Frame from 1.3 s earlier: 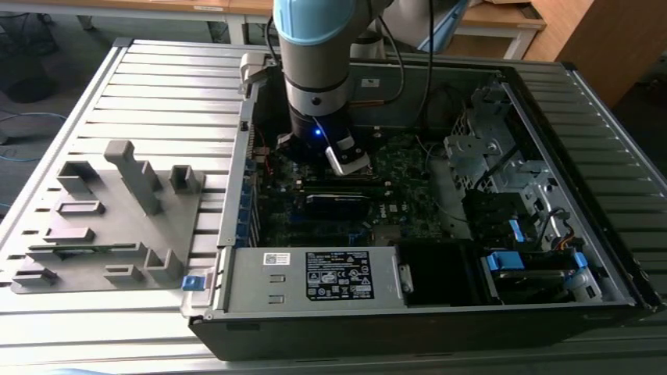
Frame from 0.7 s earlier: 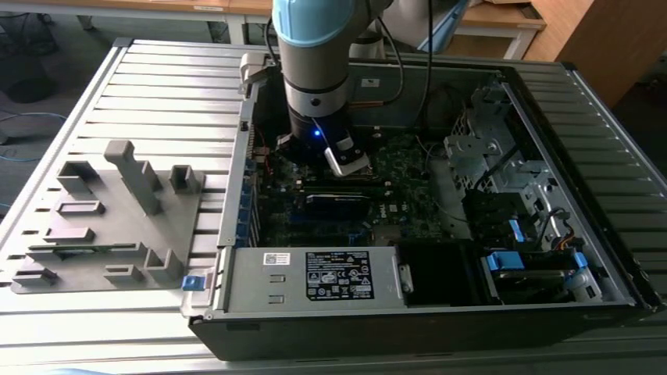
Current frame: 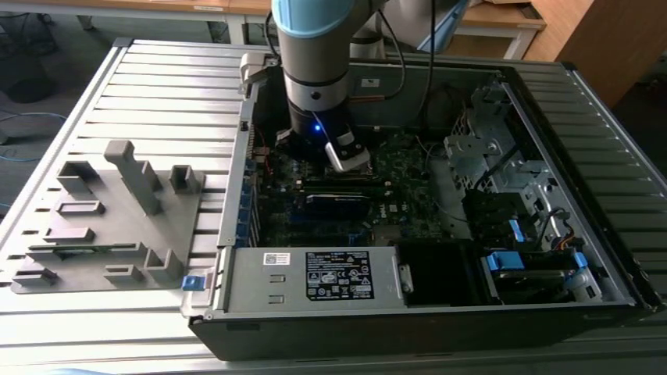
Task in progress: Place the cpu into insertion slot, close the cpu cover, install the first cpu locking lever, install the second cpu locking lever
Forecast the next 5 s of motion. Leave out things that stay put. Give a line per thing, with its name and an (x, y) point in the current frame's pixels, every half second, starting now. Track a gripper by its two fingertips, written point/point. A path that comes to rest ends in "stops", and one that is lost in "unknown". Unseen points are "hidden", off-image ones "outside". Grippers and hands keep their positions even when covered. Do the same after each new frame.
gripper: (326, 169)/(326, 169) (326, 163)/(326, 163) (327, 157)/(326, 157) (327, 156)/(327, 156) (336, 156)/(336, 156) (346, 156)/(346, 156) (354, 154)/(354, 154) (356, 150)/(355, 150) stops

